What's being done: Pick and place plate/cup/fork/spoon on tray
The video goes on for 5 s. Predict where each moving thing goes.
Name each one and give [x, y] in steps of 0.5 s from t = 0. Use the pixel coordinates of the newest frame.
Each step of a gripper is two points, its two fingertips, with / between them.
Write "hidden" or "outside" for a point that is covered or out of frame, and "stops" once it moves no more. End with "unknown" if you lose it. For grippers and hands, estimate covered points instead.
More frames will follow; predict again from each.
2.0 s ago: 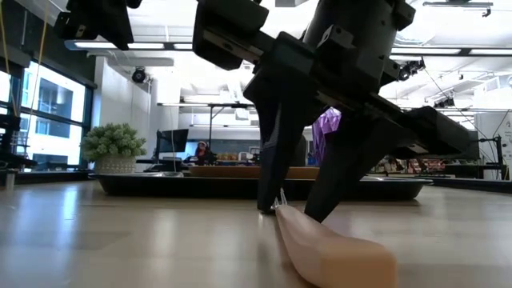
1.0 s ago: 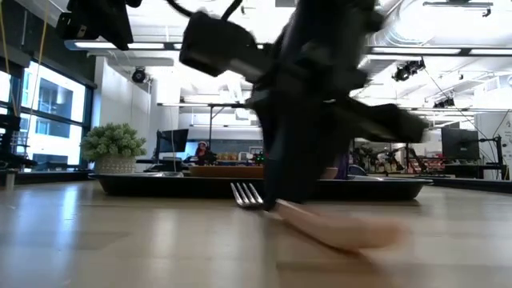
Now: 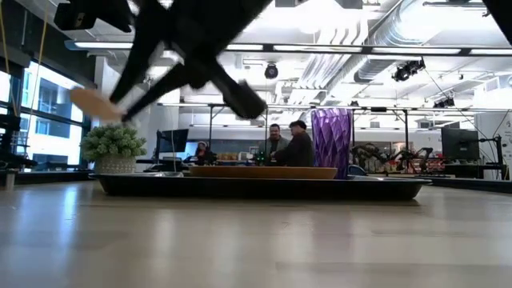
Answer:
fork with peach handle: [100, 107] [117, 148] [134, 190] [136, 215] [130, 209] [123, 214] [101, 218] stops
robot's left gripper: [131, 31]/[134, 26] [131, 31]/[134, 26] [131, 31]/[134, 26] [131, 31]/[134, 26] [131, 30]/[133, 26] [131, 30]/[133, 25] [130, 30]/[132, 25] [123, 39]/[127, 32] [119, 44]/[130, 31] [136, 60]/[152, 48] [131, 82]/[154, 71]
robot's right gripper: [114, 105]/[117, 108] [130, 180]/[133, 181] [131, 201]/[137, 204] [129, 200]/[139, 205] [120, 195]/[130, 200] [115, 192]/[134, 203] [116, 148]/[140, 163] [200, 66]/[215, 74] [275, 12]/[284, 18] outside outside

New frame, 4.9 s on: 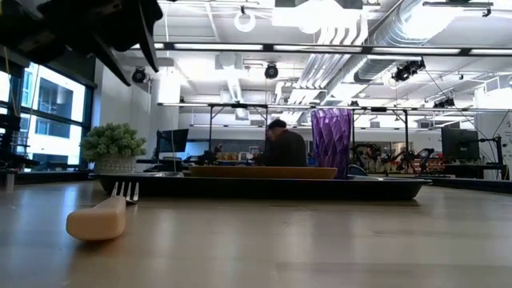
fork with peach handle: [101, 218] [101, 218] [101, 218] [101, 218] [101, 218] [101, 218] [101, 218] [102, 218] [78, 220] [67, 221] [61, 202]
robot's left gripper: [132, 84]/[154, 73] [112, 110]/[142, 99] [101, 143]/[138, 133] [107, 176]/[134, 168] [111, 176]/[133, 169] [87, 183]/[125, 173] [85, 186]/[134, 175] [76, 227]/[131, 215] [65, 234]/[103, 227] [69, 230]/[89, 227] [65, 209]/[85, 206]

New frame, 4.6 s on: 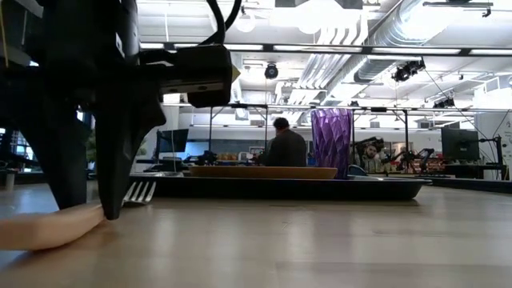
fork with peach handle: [66, 222] [61, 191] [60, 129] [76, 68] [140, 100] [152, 129] [155, 151] [159, 163] [165, 169] [172, 178] [174, 181]
robot's left gripper: [73, 226]/[92, 223] [61, 204]/[82, 201] [27, 139]/[51, 134] [82, 79]/[94, 78] [157, 103]/[164, 102] [157, 140]/[163, 140] [163, 157]/[169, 156] [168, 171]/[174, 170] [171, 174]/[177, 173] [171, 182]/[177, 182] [172, 185]/[179, 184]

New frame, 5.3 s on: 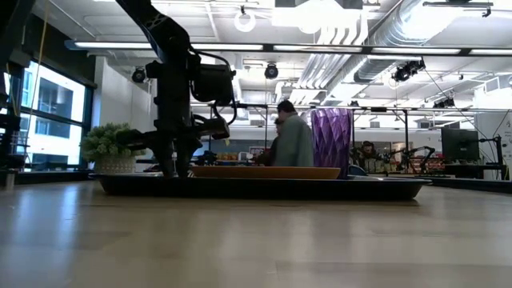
robot's left gripper: [172, 185]/[179, 185] [170, 186]/[181, 184] [166, 186]/[178, 184] [167, 186]/[179, 184] [166, 171]/[178, 169] [167, 165]/[178, 162] [179, 78]/[186, 70] outside outside outside [107, 43]/[99, 33]

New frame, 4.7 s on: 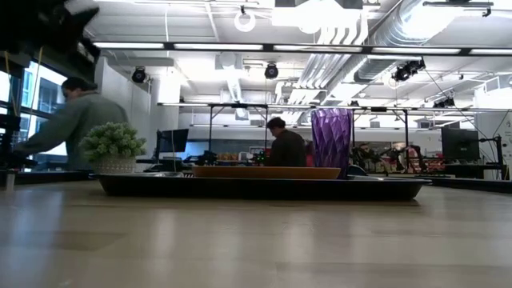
robot's left gripper: [95, 4]/outside [111, 46]/[107, 39] [112, 48]/[108, 43] [116, 48]/[112, 45] [131, 63]/[129, 62] stops
robot's right gripper: outside outside outside [399, 33]/[399, 41] [399, 68]/[400, 75] [398, 83]/[399, 89] stops

